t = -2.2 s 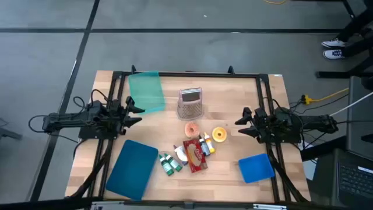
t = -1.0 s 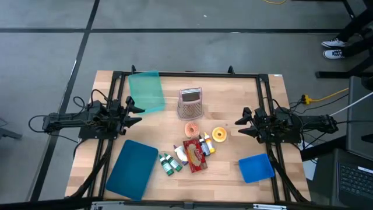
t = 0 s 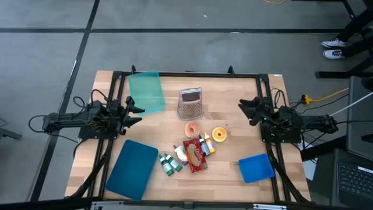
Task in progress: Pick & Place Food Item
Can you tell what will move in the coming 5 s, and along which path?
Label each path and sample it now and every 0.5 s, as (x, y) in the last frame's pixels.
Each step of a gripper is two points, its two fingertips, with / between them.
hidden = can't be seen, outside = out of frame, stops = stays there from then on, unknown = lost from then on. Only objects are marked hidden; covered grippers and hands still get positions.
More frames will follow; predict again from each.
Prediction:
robot's left gripper: (145, 112)/(143, 119) (141, 100)/(140, 105) (129, 85)/(126, 88) (127, 84)/(123, 85) (134, 85)/(131, 87) (163, 86)/(167, 92) (172, 85)/(176, 92) (176, 116)/(180, 122) (184, 134)/(189, 137) (181, 137)/(187, 140) (180, 138)/(186, 140)
robot's right gripper: (239, 104)/(240, 100) (244, 97)/(242, 96) (248, 94)/(244, 94) (241, 98)/(238, 97) (245, 94)/(242, 94) (253, 82)/(253, 77) (244, 83)/(251, 78) (244, 86)/(251, 80) (243, 90)/(249, 83) (242, 93)/(247, 85) (242, 93)/(247, 85)

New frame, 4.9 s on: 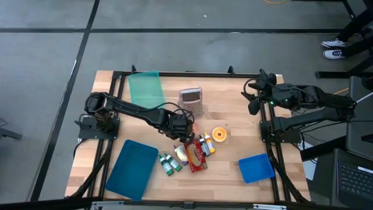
red food packet: (195, 155) (195, 155) (196, 154) (197, 153) (198, 151) (189, 132) (181, 139) (159, 151) (138, 169) (126, 182) (128, 188)
robot's left gripper: (179, 137)/(186, 140) (182, 139)/(188, 141) (184, 142)/(190, 144) (187, 144)/(187, 144) (189, 140)/(189, 140) (188, 126)/(188, 126) (175, 132)/(175, 132) (155, 152)/(155, 152) (127, 173)/(127, 173) (114, 182)/(114, 182) (119, 185)/(119, 185)
robot's right gripper: (242, 93)/(247, 85) (241, 93)/(247, 85) (241, 93)/(247, 86) (241, 93)/(247, 85) (241, 92)/(247, 85) (240, 90)/(245, 83) (240, 89)/(246, 82) (240, 87)/(246, 80) (235, 89)/(241, 83) (227, 90)/(234, 85) (225, 91)/(231, 86)

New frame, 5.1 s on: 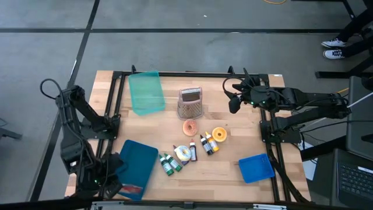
red food packet: (128, 189) (131, 187) (134, 186) (136, 176) stops
robot's left gripper: (120, 185)/(120, 185) (129, 188)/(129, 188) (131, 186)/(131, 186) (124, 158)/(127, 161) (140, 119)/(147, 121) (164, 92)/(171, 95) (177, 82)/(183, 85) (176, 83)/(181, 87) (162, 88)/(167, 91) (154, 96)/(158, 98) (154, 97)/(158, 99)
robot's right gripper: (225, 91)/(231, 86) (225, 92)/(231, 85) (225, 91)/(231, 85) (225, 89)/(231, 83) (221, 78)/(226, 72) (222, 71)/(224, 64) (218, 95)/(219, 88) (225, 113)/(231, 108) (221, 123)/(228, 119) (220, 132)/(227, 128) (219, 135)/(225, 132)

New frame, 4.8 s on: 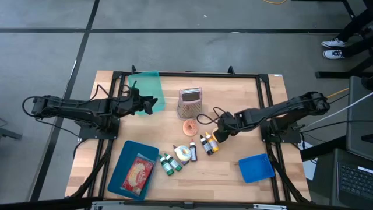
pink donut: (190, 127) (190, 127) (190, 127) (190, 127) (190, 127) (190, 127) (189, 128) (189, 129) (194, 134) (223, 159) (247, 163)
robot's right gripper: (220, 135)/(227, 132) (215, 134)/(221, 131) (200, 130)/(206, 130) (192, 130)/(199, 130) (192, 128)/(199, 128) (193, 126)/(200, 126) (193, 128)/(197, 128) (194, 130)/(194, 130) (192, 131)/(193, 131) (226, 157)/(226, 157) (255, 161)/(255, 161)

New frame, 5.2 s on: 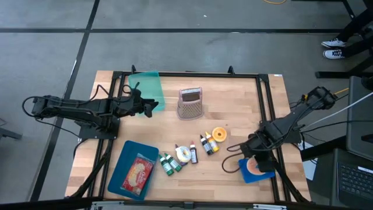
pink donut: (257, 165) (256, 166) (254, 168) (253, 169) stops
robot's right gripper: (258, 162)/(258, 162) (257, 164)/(257, 164) (255, 164)/(254, 161) (256, 171)/(253, 162) (248, 172)/(247, 164) (228, 150)/(230, 143) (216, 141)/(218, 136) (217, 147)/(219, 142) (216, 146)/(219, 140) (215, 139)/(217, 133) (214, 137)/(216, 132)

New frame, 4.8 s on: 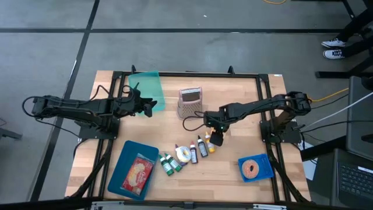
yellow donut: (219, 133) (218, 133) (218, 133) (218, 131) hidden hidden hidden hidden hidden hidden (254, 170)
robot's right gripper: (214, 137)/(216, 131) (214, 139)/(216, 133) (213, 139)/(215, 134) (214, 135)/(214, 135) (227, 129)/(227, 129) (250, 158)/(250, 158) (249, 169)/(249, 169) (246, 169)/(246, 169) (246, 170)/(246, 169) (245, 169)/(251, 167) (233, 157)/(238, 155)

